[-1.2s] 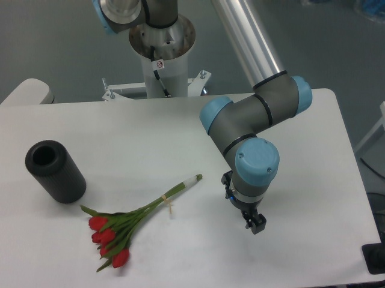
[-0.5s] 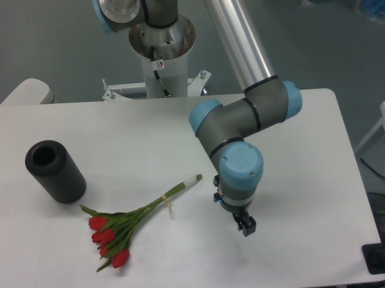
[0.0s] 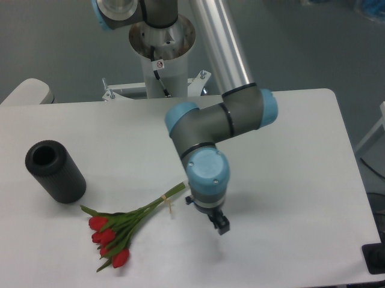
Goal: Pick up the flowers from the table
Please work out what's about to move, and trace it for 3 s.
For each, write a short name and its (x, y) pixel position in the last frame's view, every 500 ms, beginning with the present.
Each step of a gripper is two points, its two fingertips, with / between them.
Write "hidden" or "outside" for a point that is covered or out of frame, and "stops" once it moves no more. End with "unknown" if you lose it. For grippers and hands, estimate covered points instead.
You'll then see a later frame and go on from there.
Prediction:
bouquet of red tulips: (135, 221) (135, 221) (135, 222) (137, 225) (147, 229) (173, 232) (199, 235)
gripper: (218, 225)/(200, 197) (186, 214)/(169, 188) (161, 220)/(142, 200) (151, 215)/(147, 212) (161, 215)/(161, 215) (190, 217)/(190, 217) (216, 221)/(216, 221)

